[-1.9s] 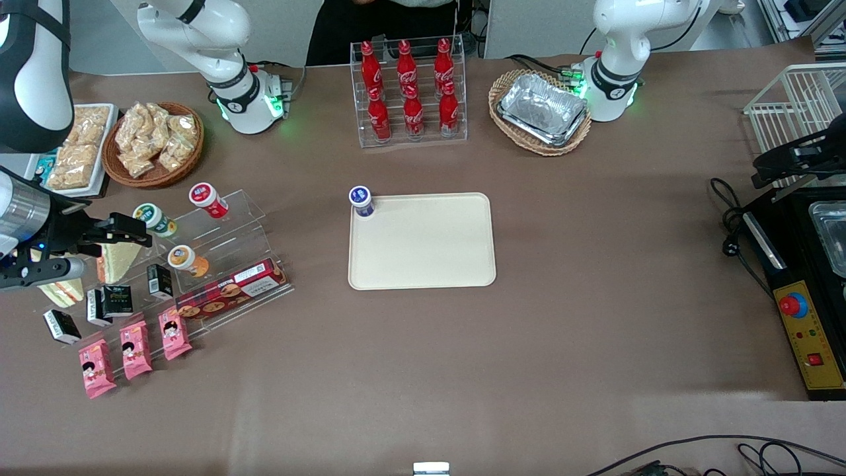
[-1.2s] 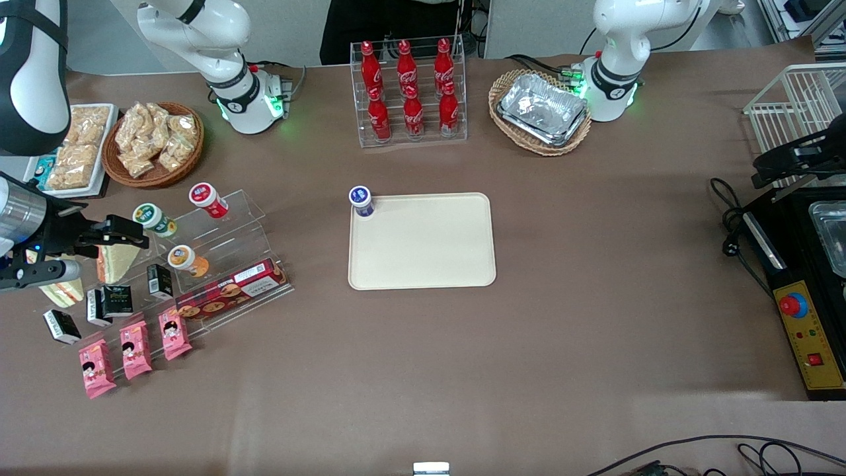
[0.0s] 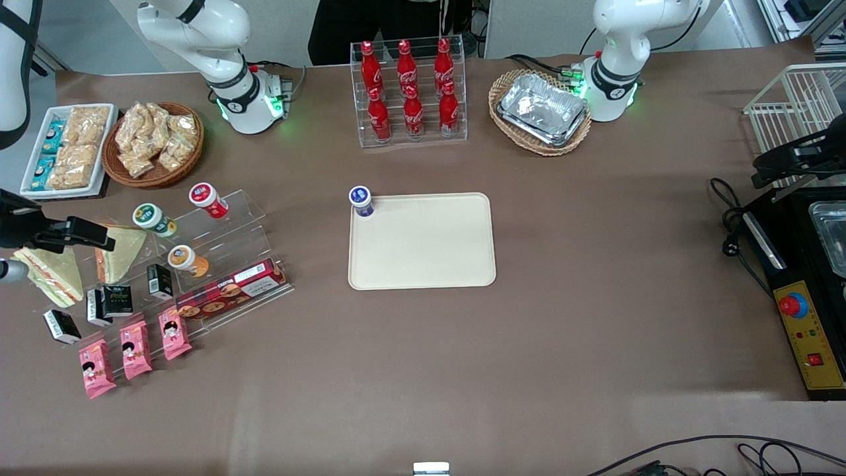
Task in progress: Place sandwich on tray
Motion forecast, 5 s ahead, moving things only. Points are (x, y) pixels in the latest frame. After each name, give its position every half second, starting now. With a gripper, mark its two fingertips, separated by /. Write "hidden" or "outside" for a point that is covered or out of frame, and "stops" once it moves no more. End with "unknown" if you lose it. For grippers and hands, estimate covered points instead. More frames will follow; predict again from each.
gripper: (67, 248)/(113, 246) (83, 239)/(126, 246) (56, 244)/(103, 239) (23, 254)/(72, 241) (7, 269)/(54, 249) (17, 283)/(58, 259) (23, 286)/(60, 261) (20, 283)/(56, 258) (28, 278)/(60, 256) (40, 273)/(54, 262) (22, 268)/(36, 256)

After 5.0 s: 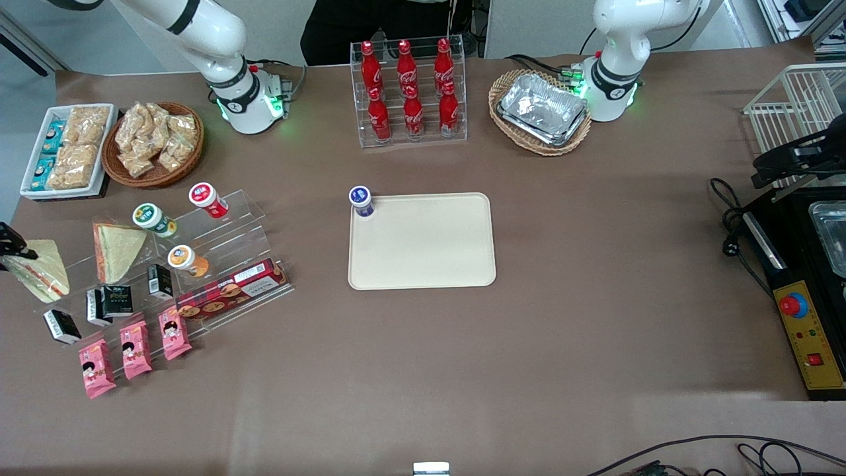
wrapped triangular sandwich: (40, 267) (81, 260) (172, 251) (283, 255) (372, 266) (407, 270) (417, 267) (421, 266) (418, 271) stops
gripper: (21, 267)/(35, 256) (56, 257)/(71, 244) (152, 254)/(164, 238) (261, 252)/(270, 236) (344, 263)/(351, 247) (386, 266)/(390, 253) (415, 265)/(417, 253) (415, 267)/(416, 255) (413, 274)/(413, 257) (400, 295)/(406, 262) (347, 297)/(363, 259)

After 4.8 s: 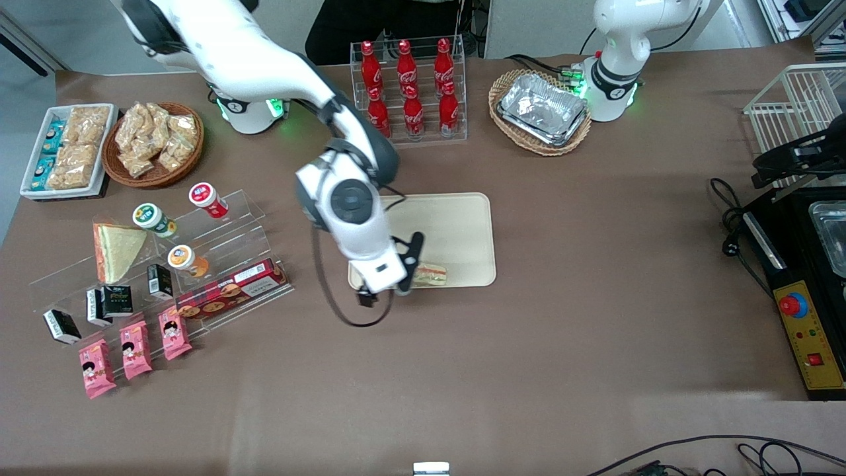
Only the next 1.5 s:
gripper: (376, 299)/(387, 263) (282, 298)/(308, 260) (179, 293)/(220, 260) (98, 281)/(143, 257)

